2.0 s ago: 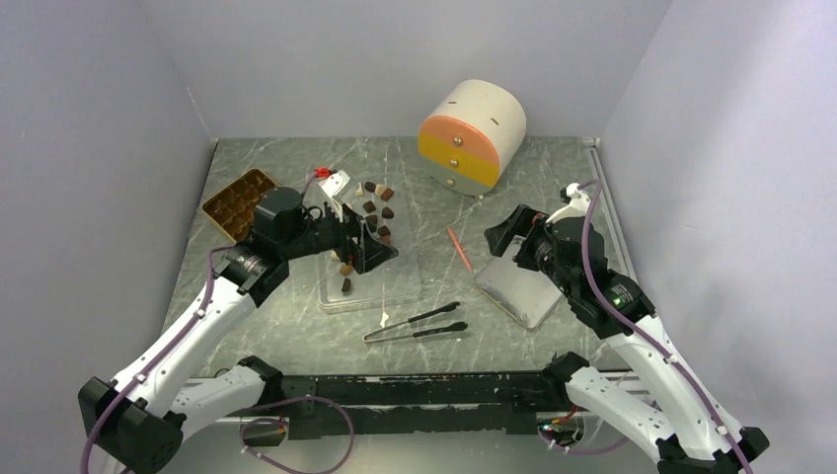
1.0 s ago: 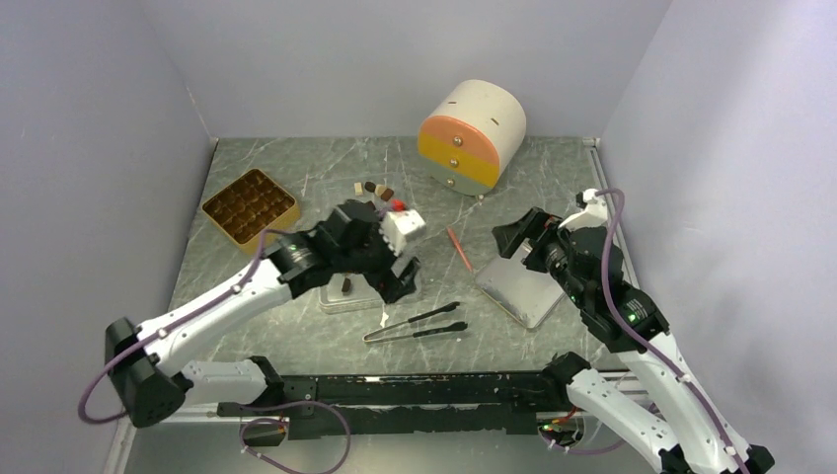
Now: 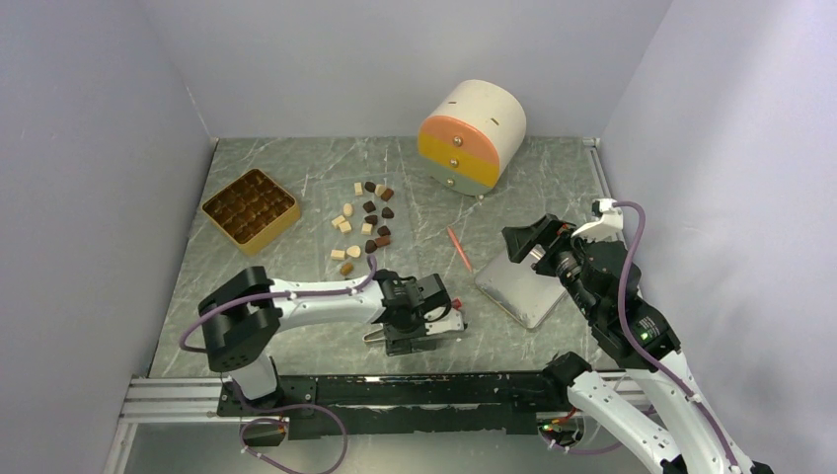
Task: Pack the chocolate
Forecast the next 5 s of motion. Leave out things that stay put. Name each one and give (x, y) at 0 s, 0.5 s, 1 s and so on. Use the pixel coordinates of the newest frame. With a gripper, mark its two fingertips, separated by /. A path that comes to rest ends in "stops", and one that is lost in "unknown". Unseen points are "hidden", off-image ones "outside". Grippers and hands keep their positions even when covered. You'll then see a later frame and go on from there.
black-tipped metal tongs: (418, 325) (418, 325) (418, 326) (421, 322) (428, 308) (430, 296) (430, 289) (422, 283) (389, 265) (356, 248) (333, 277)
robot's left gripper: (395, 317)/(398, 349) (394, 316)/(399, 341) (397, 320)/(401, 342) (400, 323)/(403, 337) (411, 309)/(415, 321) (413, 297)/(418, 308) (417, 290)/(422, 300) (413, 285)/(419, 294) (385, 259)/(396, 267) (338, 255)/(352, 258) (319, 283)/(333, 286)
robot's right gripper: (505, 228)/(540, 237) (510, 230)/(544, 238) (510, 230)/(544, 239) (510, 231)/(545, 239) (499, 240)/(530, 249) (475, 260)/(479, 262) (459, 275)/(461, 276) (458, 269)/(473, 276) (468, 257)/(498, 269) (473, 259)/(503, 272) (475, 258)/(505, 271)

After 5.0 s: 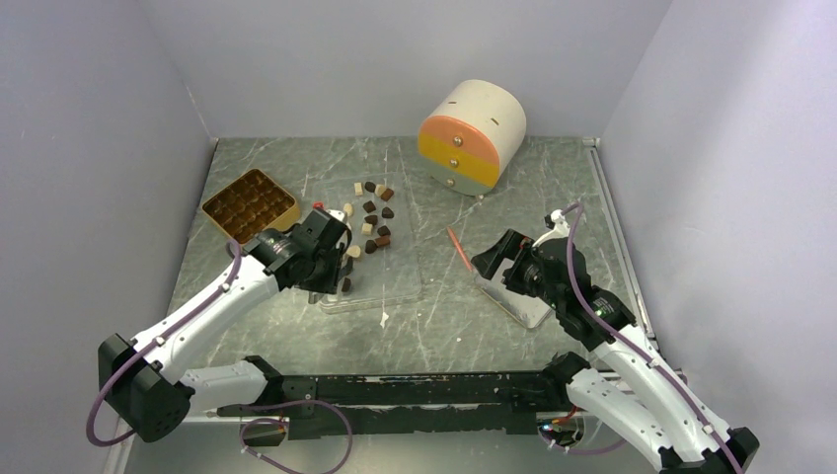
black-tipped metal tongs: (331, 280) (333, 292) (332, 293) (342, 274) (353, 253) (325, 202) (274, 181) (258, 180) (256, 184) (257, 182) (264, 175)
robot's left gripper: (319, 285)/(333, 287) (323, 297)/(335, 299) (324, 299)/(332, 301) (329, 293)/(336, 294) (346, 264)/(354, 265) (329, 213)/(336, 213) (269, 183)/(276, 181) (254, 180)/(261, 178) (252, 191)/(259, 188) (250, 193)/(262, 189) (257, 183)/(267, 179)

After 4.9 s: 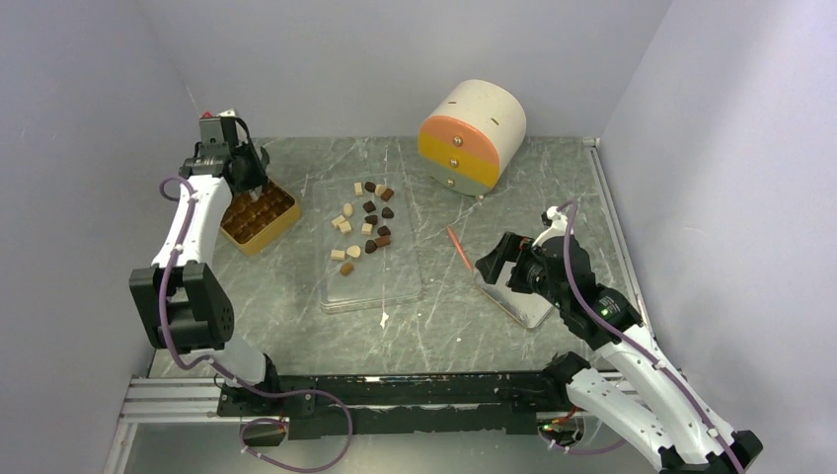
black-tipped metal tongs: (259, 174) (305, 186) (332, 203) (318, 240) (320, 258) (323, 261) (323, 263) (322, 265) (322, 267) (319, 253) (299, 217)
square white chocolate: (337, 254) (337, 254) (337, 254) (337, 254) (337, 254) (337, 254) (337, 254) (337, 254) (336, 253) (333, 232) (326, 204)
robot's left gripper: (255, 183)/(265, 179) (304, 196)/(314, 195) (324, 209)/(335, 209) (307, 249)/(320, 249) (310, 266)/(323, 266) (310, 266)/(324, 267) (311, 270)/(324, 271) (308, 272)/(322, 273) (311, 274)/(323, 275) (311, 261)/(320, 261) (303, 213)/(311, 214)

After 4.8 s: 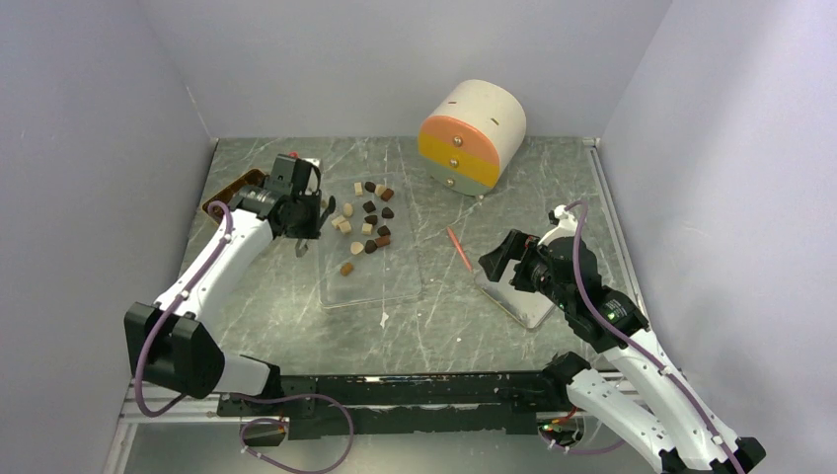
black-tipped metal tongs: (315, 227) (273, 201) (239, 181) (238, 188) (240, 193) (241, 192) (245, 185) (293, 193) (326, 227) (328, 261) (329, 273)
robot's left gripper: (308, 234)/(316, 234) (270, 198)/(278, 196) (231, 187)/(239, 184) (235, 197)/(242, 194) (237, 205)/(246, 201) (235, 205)/(247, 199) (240, 196)/(250, 192) (289, 198)/(300, 196) (317, 228)/(328, 229) (317, 268)/(328, 271) (319, 277)/(330, 280)

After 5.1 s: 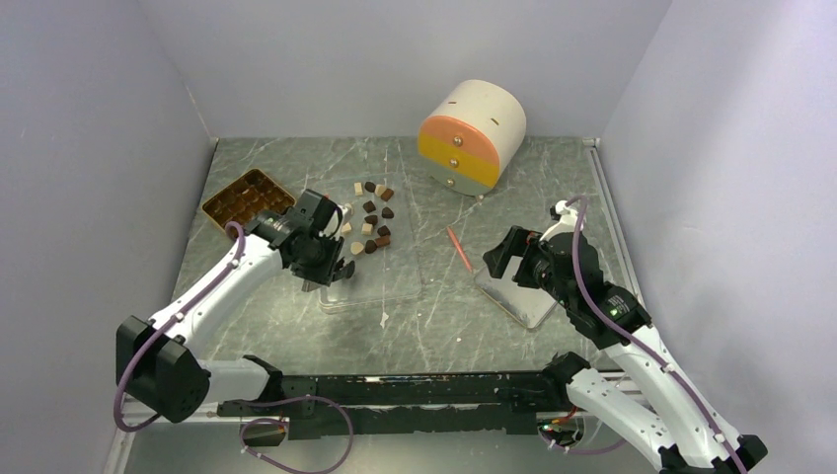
black-tipped metal tongs: (330, 275) (327, 275) (326, 258) (323, 242) (282, 209) (240, 198) (230, 193) (230, 193) (231, 193) (237, 189) (275, 187)
robot's left gripper: (319, 280)/(329, 283) (319, 280)/(327, 283) (316, 272)/(324, 274) (321, 249)/(328, 250) (286, 213)/(294, 212) (234, 207)/(242, 205) (225, 202)/(232, 199) (226, 201)/(234, 199) (225, 204)/(235, 200) (230, 197)/(240, 193) (276, 194)/(284, 192)

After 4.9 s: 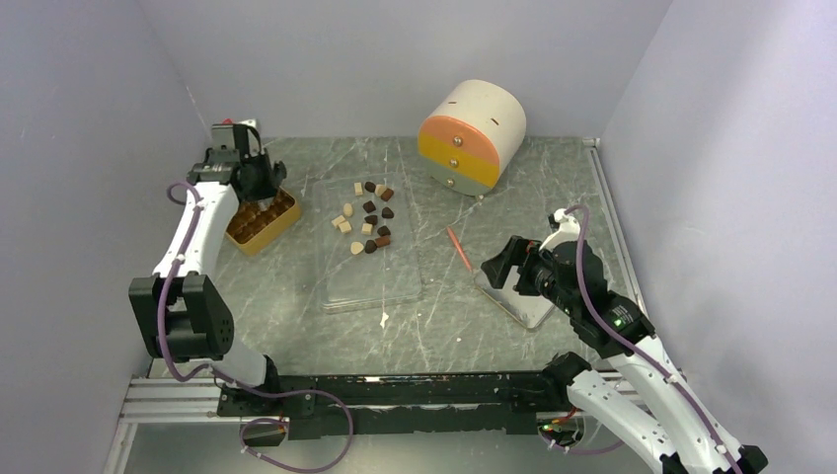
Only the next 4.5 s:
black-tipped metal tongs: (269, 185) (320, 207) (335, 239) (338, 249) (340, 256) (339, 257) (335, 252) (330, 233) (286, 208) (243, 204)
robot's left gripper: (268, 193)/(277, 191) (313, 214)/(323, 214) (325, 244)/(335, 246) (330, 257)/(340, 260) (329, 260)/(340, 263) (329, 261)/(337, 264) (327, 258)/(334, 260) (322, 244)/(329, 245) (294, 211)/(302, 211) (232, 215)/(240, 212)

